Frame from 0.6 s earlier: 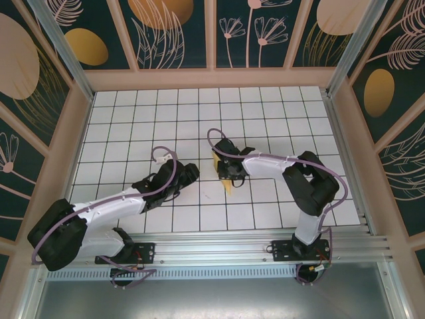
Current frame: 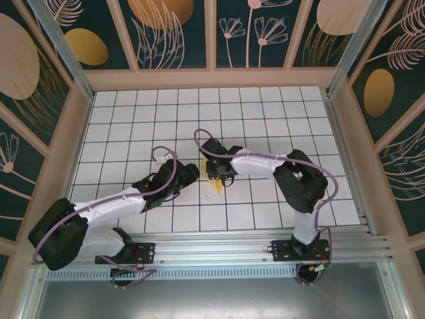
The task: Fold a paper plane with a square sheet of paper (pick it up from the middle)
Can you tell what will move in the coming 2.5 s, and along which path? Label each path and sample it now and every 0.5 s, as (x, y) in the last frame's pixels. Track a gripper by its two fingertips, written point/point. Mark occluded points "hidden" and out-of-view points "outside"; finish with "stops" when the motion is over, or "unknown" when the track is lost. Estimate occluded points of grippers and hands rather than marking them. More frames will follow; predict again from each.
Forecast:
robot's left gripper: (185, 175)/(195, 169) (185, 176)/(195, 170) (166, 167)/(181, 160) (110, 158)/(134, 148) (113, 150)/(137, 145) (107, 149)/(130, 143)
robot's right gripper: (214, 173)/(218, 173) (213, 172)/(217, 172) (224, 140)/(239, 140) (300, 154)/(316, 161) (287, 145)/(303, 147) (286, 144)/(308, 147)

